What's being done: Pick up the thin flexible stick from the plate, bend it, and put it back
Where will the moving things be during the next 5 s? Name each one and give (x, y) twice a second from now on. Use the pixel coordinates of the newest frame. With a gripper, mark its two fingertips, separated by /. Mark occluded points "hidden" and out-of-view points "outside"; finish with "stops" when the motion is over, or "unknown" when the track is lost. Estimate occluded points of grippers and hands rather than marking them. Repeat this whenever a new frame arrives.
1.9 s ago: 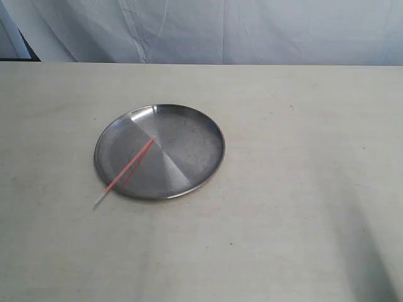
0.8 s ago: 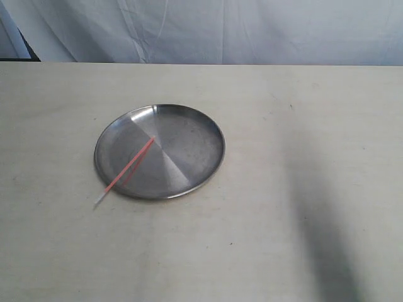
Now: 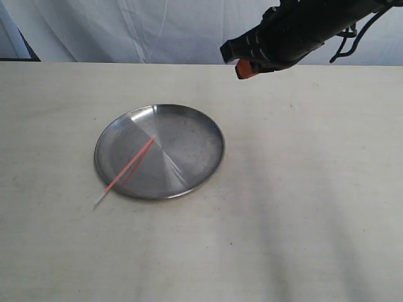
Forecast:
thin orange glow stick: (125, 171) (125, 171) (125, 171) (125, 171) (125, 171) (125, 171) (125, 171) (125, 171) (129, 171) (159, 156) (188, 142)
robot's left gripper: outside outside outside (99, 139)/(99, 139) (127, 167)/(127, 167) (120, 149)/(141, 165) (124, 161)/(144, 177) (127, 171)/(139, 181) (133, 180)/(134, 182) (133, 166)/(135, 167) (193, 154)/(195, 154)
robot's right gripper: (238, 74)/(238, 74) (265, 74)/(265, 74) (293, 98)/(293, 98) (309, 129)/(309, 129) (307, 131)/(307, 131) (307, 136)/(308, 136) (307, 136)/(308, 136) (308, 136)/(308, 136) (308, 137)/(308, 136) (308, 131)/(308, 131) (302, 147)/(302, 147)

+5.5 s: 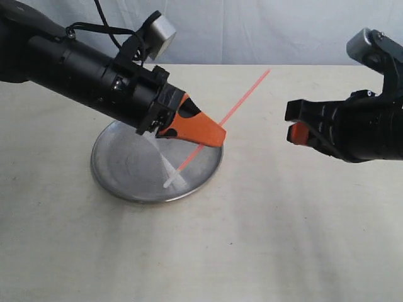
thin orange glow stick: (218, 128) (217, 130) (216, 133) (235, 143) (244, 149) (244, 150) (268, 160) (273, 166) (286, 163) (291, 161) (297, 153)
robot's left gripper: (224, 141)/(226, 141) (223, 144)/(225, 144) (223, 146)/(225, 146) (252, 171)/(253, 172) (251, 168)/(254, 168) (253, 169)/(255, 170) (272, 188)/(274, 189) (287, 184)/(289, 184) (281, 187)/(286, 189) (270, 186)/(288, 195) (269, 182)/(291, 192)
robot's right gripper: (290, 134)/(290, 134) (279, 102)/(295, 110) (274, 102)/(274, 102) (266, 88)/(291, 111) (269, 96)/(275, 103) (280, 90)/(300, 101) (285, 79)/(307, 93) (283, 96)/(293, 102) (289, 95)/(290, 96) (292, 90)/(293, 91) (301, 73)/(302, 74)

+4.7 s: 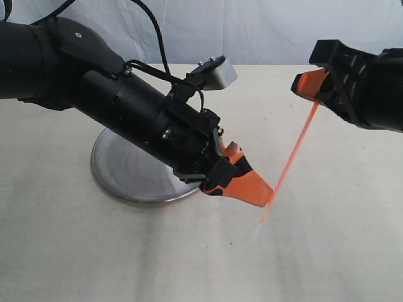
thin orange glow stick: (290, 160) (298, 154) (296, 149) (293, 145) (292, 144) (291, 142) (293, 137) (312, 148) (335, 140) (320, 114) (306, 117)
robot's left gripper: (256, 189)/(275, 204) (278, 187)/(299, 195) (287, 196)/(309, 207) (289, 197)/(291, 198) (298, 180)/(299, 181) (252, 169)/(254, 170) (291, 169)/(292, 171) (277, 199)/(278, 200) (344, 181)/(345, 182) (323, 94)/(325, 95) (251, 153)/(252, 154)
robot's right gripper: (296, 83)/(297, 84) (301, 75)/(302, 76) (302, 66)/(303, 66) (303, 67)/(304, 68) (313, 85)/(314, 85) (317, 101)/(318, 102) (314, 114)/(315, 114) (343, 83)/(344, 83) (327, 83)/(328, 83) (306, 121)/(308, 121) (343, 78)/(344, 78)

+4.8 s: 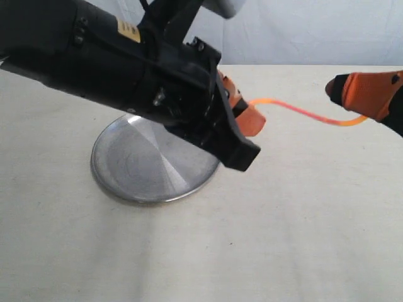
thin orange glow stick: (302, 112) (309, 125) (304, 137) (296, 132) (303, 123) (301, 134) (304, 126) (294, 120) (290, 110) (291, 132) (274, 140)
robot's left gripper: (261, 125)/(262, 126) (279, 178)/(280, 179) (281, 159)/(282, 161) (261, 200)/(262, 202) (275, 176)/(276, 177) (291, 186)/(292, 187) (317, 182)/(319, 182) (317, 119)/(318, 120) (251, 152)/(252, 153) (235, 163)/(255, 188) (200, 173)/(210, 189)
robot's right gripper: (330, 88)/(331, 89) (363, 63)/(364, 63) (328, 107)/(330, 107) (343, 66)/(344, 66) (332, 50)/(333, 51) (308, 71)/(309, 72) (306, 51)/(307, 51) (297, 101)/(298, 101) (330, 50)/(331, 50) (317, 60)/(318, 60) (290, 88)/(291, 89)

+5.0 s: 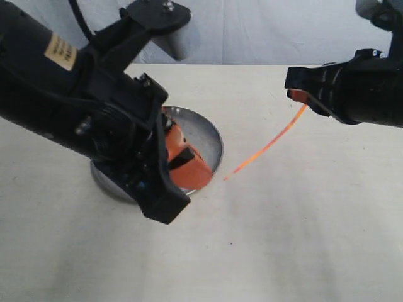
thin orange glow stick: (274, 140) (234, 135) (197, 153) (182, 164) (178, 168) (176, 171) stops
robot's left gripper: (200, 173)/(210, 189) (136, 179)/(136, 179) (70, 194)/(70, 194) (76, 179)/(76, 179) (77, 175)/(77, 175) outside outside stops
robot's right gripper: (290, 88)/(291, 89) (249, 83)/(250, 84) (204, 106)/(205, 106) (188, 125)/(189, 125) (178, 105)/(198, 108) (252, 10)/(252, 10) (335, 108)/(335, 107) (382, 116)/(382, 116) outside outside (401, 193)/(401, 193)

